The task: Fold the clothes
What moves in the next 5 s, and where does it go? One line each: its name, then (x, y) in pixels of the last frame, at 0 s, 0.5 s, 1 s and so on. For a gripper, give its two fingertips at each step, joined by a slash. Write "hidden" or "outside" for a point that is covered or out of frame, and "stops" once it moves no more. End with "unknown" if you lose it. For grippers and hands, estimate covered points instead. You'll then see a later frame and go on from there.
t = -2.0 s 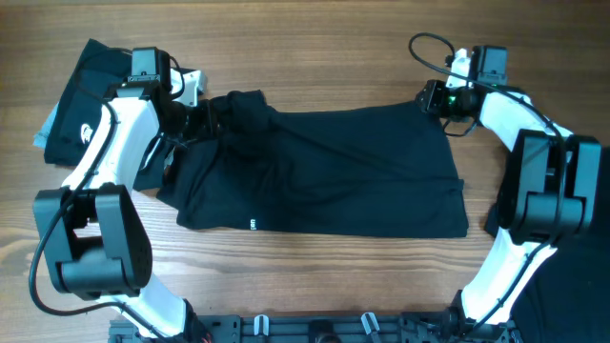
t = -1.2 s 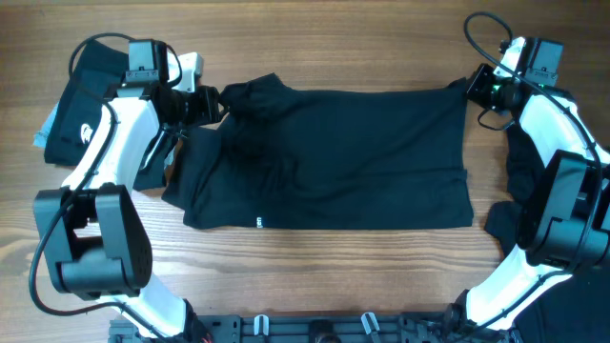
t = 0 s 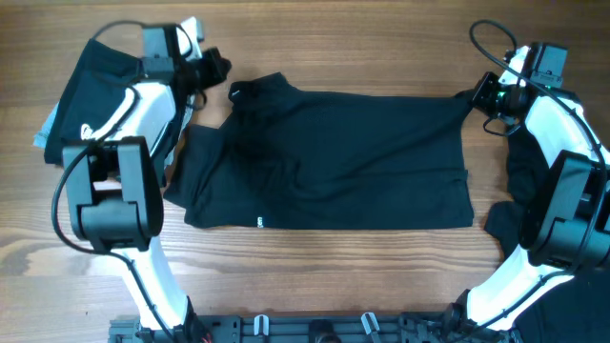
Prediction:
black polo shirt: (322, 160) (322, 160) (322, 160) (324, 157) (326, 155) (327, 160) (328, 171) stops
robot's left gripper: (230, 63)/(230, 63) (217, 94)/(231, 83) (234, 64)/(234, 64) (235, 28)/(235, 28) (239, 17)/(239, 17) (235, 51)/(235, 51) (224, 131)/(224, 131) (204, 153)/(205, 153) (206, 143)/(214, 141) (258, 138)/(269, 138) (275, 180)/(275, 180)
robot's right gripper: (476, 96)/(477, 97) (476, 98)/(476, 99) (476, 97)/(477, 97) (481, 83)/(482, 83) (482, 91)/(483, 91) (479, 81)/(482, 82) (485, 152)/(487, 154) (494, 166)/(499, 168) (475, 140)/(502, 154) (462, 132)/(487, 147) (462, 132)/(486, 146)

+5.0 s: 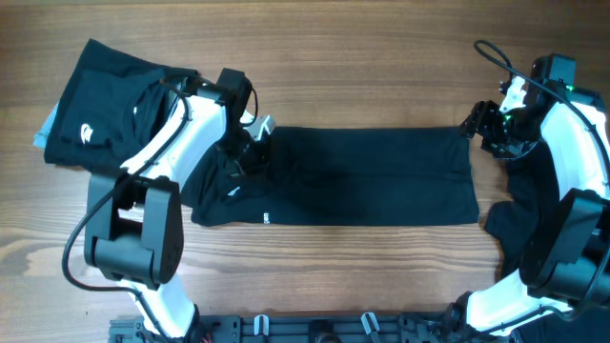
robot's left gripper: (275, 180)/(275, 180) (262, 148)/(262, 148) (296, 192)/(296, 192) (225, 157)/(225, 156) (221, 176)/(221, 176) (233, 190)/(233, 190) (234, 189)/(234, 189) (239, 220)/(239, 220) (203, 190)/(203, 190) (227, 203)/(227, 203) (238, 218)/(238, 218)
robot's right gripper: (462, 132)/(486, 146) (462, 132)/(486, 146) (460, 134)/(482, 147) (364, 119)/(375, 119) (281, 163)/(282, 162) (270, 158)/(270, 158) (249, 162)/(249, 162) stops

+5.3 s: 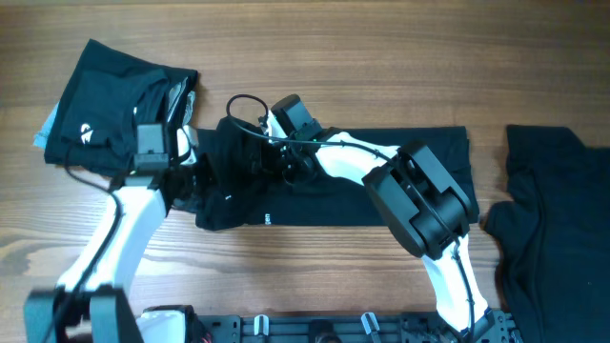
robot's left gripper: (219, 176)/(219, 176) (246, 210)/(246, 210) (224, 197)/(224, 197) (241, 208)/(241, 207) (228, 206)/(229, 205) (239, 203)/(243, 202) (241, 219)/(243, 218) (234, 221)/(237, 220) (224, 203)/(230, 201) (228, 204)/(231, 203) (237, 204)/(238, 204)

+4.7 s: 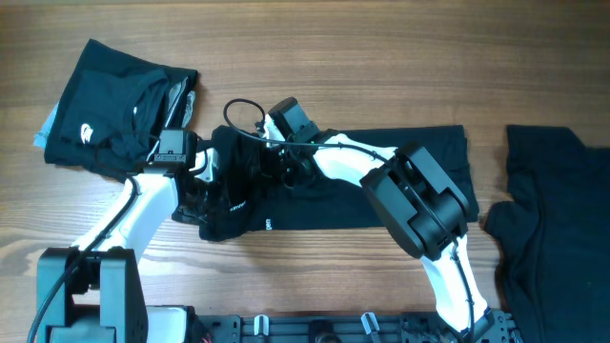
robot's left gripper: (230, 205)/(231, 205) (241, 208)/(241, 208) (241, 233)/(241, 233) (229, 191)/(229, 191) (232, 204)/(232, 204) (236, 218)/(236, 218) (240, 229)/(240, 228) (225, 207)/(230, 205) (243, 220)/(243, 220) (242, 223)/(242, 223) (214, 185)/(222, 181)
robot's right gripper: (247, 169)/(247, 169) (247, 169)/(247, 169) (247, 169)/(247, 169) (247, 169)/(247, 169) (247, 169)/(247, 169) (247, 169)/(247, 169) (247, 169)/(247, 169) (247, 169)/(247, 169) (247, 169)/(247, 169) (246, 169)/(247, 169) (295, 129)/(307, 129)

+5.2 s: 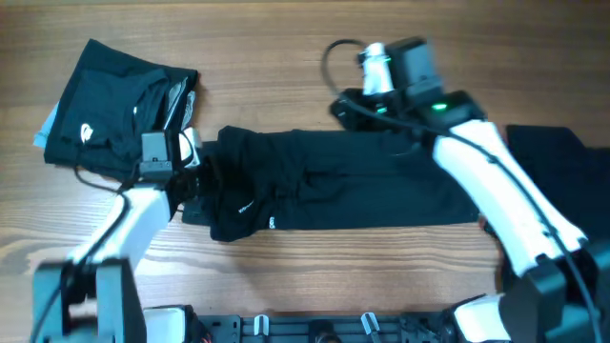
robot's left gripper: (220, 176)/(227, 172) (206, 162)/(208, 161) (198, 150)/(203, 148) (219, 154)/(227, 150) (204, 136)/(216, 132) (197, 145)/(209, 141) (197, 147)/(209, 144) (195, 151)/(211, 146) (201, 167)/(214, 162) stops
robot's right gripper: (340, 105)/(355, 107) (420, 121)/(435, 127) (440, 150)/(453, 156) (447, 168)/(475, 184) (437, 182)/(438, 183) (495, 145)/(497, 147) (385, 144)/(387, 144) (362, 151)/(376, 153) (392, 146)/(396, 147) (355, 132)/(355, 132) (384, 156)/(386, 156)

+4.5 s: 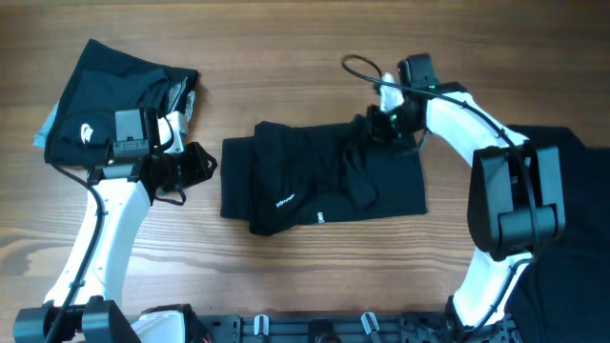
black polo shirt: (324, 173) (324, 173) (324, 173) (326, 174) (330, 174) (326, 175) (293, 181) (301, 182) (305, 183) stops
robot's left gripper: (202, 168)/(214, 163) (202, 166)/(214, 161) (202, 166)/(214, 161) (199, 182)/(233, 167) (242, 174)/(271, 168) (263, 183)/(263, 183) (212, 141)/(212, 141) (309, 154)/(309, 154) (336, 165)/(343, 165) (262, 128)/(280, 124) (246, 134)/(268, 130)
robot's right gripper: (361, 134)/(361, 135) (383, 152)/(385, 152) (338, 221)/(339, 221) (377, 142)/(385, 143) (382, 141)/(391, 142) (381, 141)/(392, 142) (381, 140)/(392, 141) (388, 139)/(399, 141) (388, 141)/(404, 143) (356, 154)/(382, 152) (350, 183)/(351, 183)

